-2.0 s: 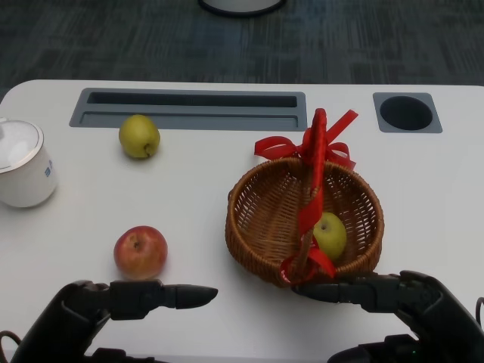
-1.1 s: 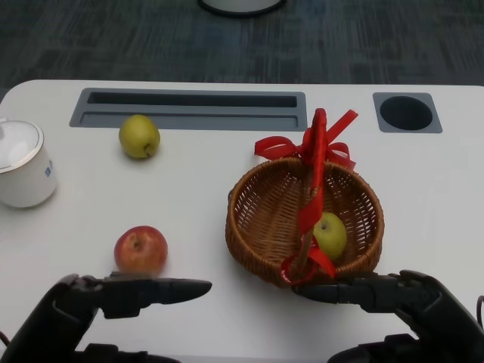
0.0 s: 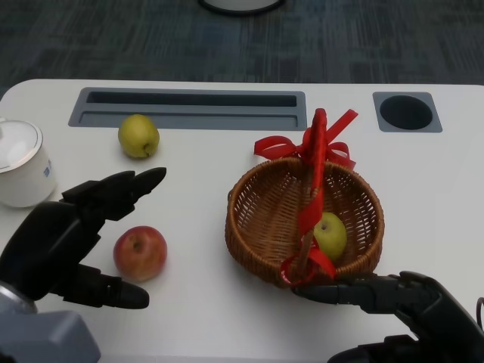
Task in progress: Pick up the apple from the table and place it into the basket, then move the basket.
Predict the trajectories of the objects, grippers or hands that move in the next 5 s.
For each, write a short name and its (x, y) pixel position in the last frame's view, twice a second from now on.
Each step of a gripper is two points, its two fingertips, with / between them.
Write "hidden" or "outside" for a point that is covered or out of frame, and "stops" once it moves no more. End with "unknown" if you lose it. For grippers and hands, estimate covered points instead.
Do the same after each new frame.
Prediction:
red apple: (141, 253) (141, 253) (141, 253) (143, 249) (144, 239) (141, 234) (142, 229) (143, 227) (146, 227) (148, 227) (164, 213)
left gripper: (148, 301)/(166, 171) (155, 286)/(166, 178) (154, 296)/(165, 199) (159, 290)/(169, 199) (155, 276)/(167, 192) (146, 275)/(159, 186) (140, 273)/(147, 180) (150, 263)/(152, 179) (160, 259)/(162, 184) (170, 256)/(172, 188) (188, 248)/(189, 171)
right gripper: (327, 361)/(293, 290) (328, 361)/(293, 290) (330, 361)/(293, 293) (333, 361)/(293, 294) (338, 361)/(294, 301) (342, 361)/(294, 306) (342, 361)/(294, 307) (344, 361)/(295, 309) (346, 361)/(297, 313) (349, 361)/(299, 316) (346, 361)/(299, 310)

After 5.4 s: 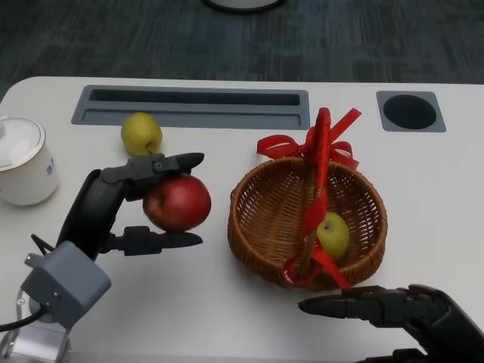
red apple: (177, 202) (216, 195) (255, 188) (270, 192) (275, 214) (273, 224) (273, 228) stops
left gripper: (202, 240)/(203, 157) (238, 234)/(247, 152) (274, 228)/(290, 147) (288, 231)/(304, 152) (287, 236)/(300, 119) (274, 234)/(287, 93) (231, 258)/(249, 120) (200, 282)/(221, 175) (194, 296)/(216, 201) (195, 303)/(219, 209) (198, 303)/(221, 209)
right gripper: (343, 361)/(299, 305) (345, 361)/(298, 309) (346, 361)/(298, 312) (347, 361)/(297, 316) (347, 361)/(297, 315) (348, 361)/(306, 306) (380, 361)/(348, 293) (397, 331)/(359, 257) (396, 293)/(348, 226) (381, 277)/(325, 219) (376, 282)/(318, 235)

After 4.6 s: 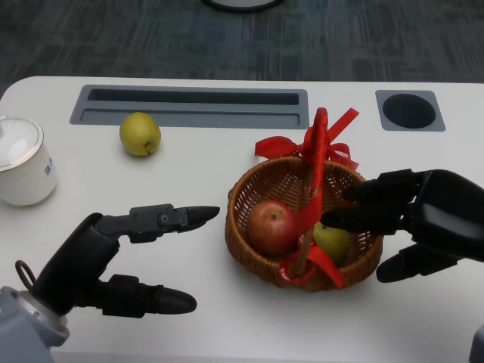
red apple: (273, 228) (277, 229) (285, 232) (302, 209) (319, 190) (350, 157) (374, 133) (383, 129) stops
wicker basket with red ribbon: (305, 213) (308, 212) (315, 210) (331, 195) (346, 175) (375, 146) (398, 126) (407, 122) stops
green pear: (328, 236) (330, 232) (334, 224) (352, 218) (371, 196) (395, 170) (413, 151) (420, 147) (416, 149) stops
left gripper: (196, 304)/(219, 210) (198, 303)/(221, 209) (199, 303)/(222, 209) (200, 301)/(223, 208) (201, 300)/(223, 208) (199, 306)/(221, 215) (196, 313)/(217, 223) (191, 319)/(212, 228) (192, 314)/(212, 224) (192, 311)/(212, 221) (192, 308)/(213, 218)
right gripper: (377, 275)/(321, 219) (377, 281)/(320, 235) (383, 275)/(328, 236) (383, 273)/(353, 234) (393, 249)/(361, 198) (407, 218)/(381, 163) (419, 195)/(400, 139) (427, 186)/(414, 132) (423, 189)/(401, 123) (425, 202)/(397, 126) (429, 223)/(397, 138)

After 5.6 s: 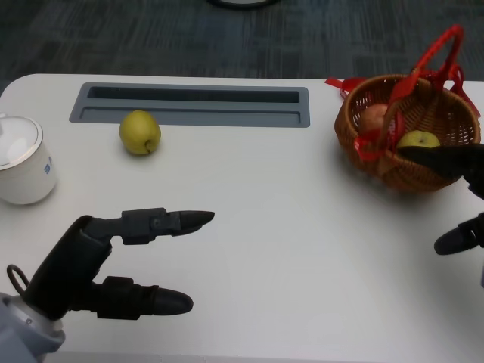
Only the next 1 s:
right gripper: (435, 247)/(398, 152) (395, 276)/(359, 192) (356, 304)/(321, 232)

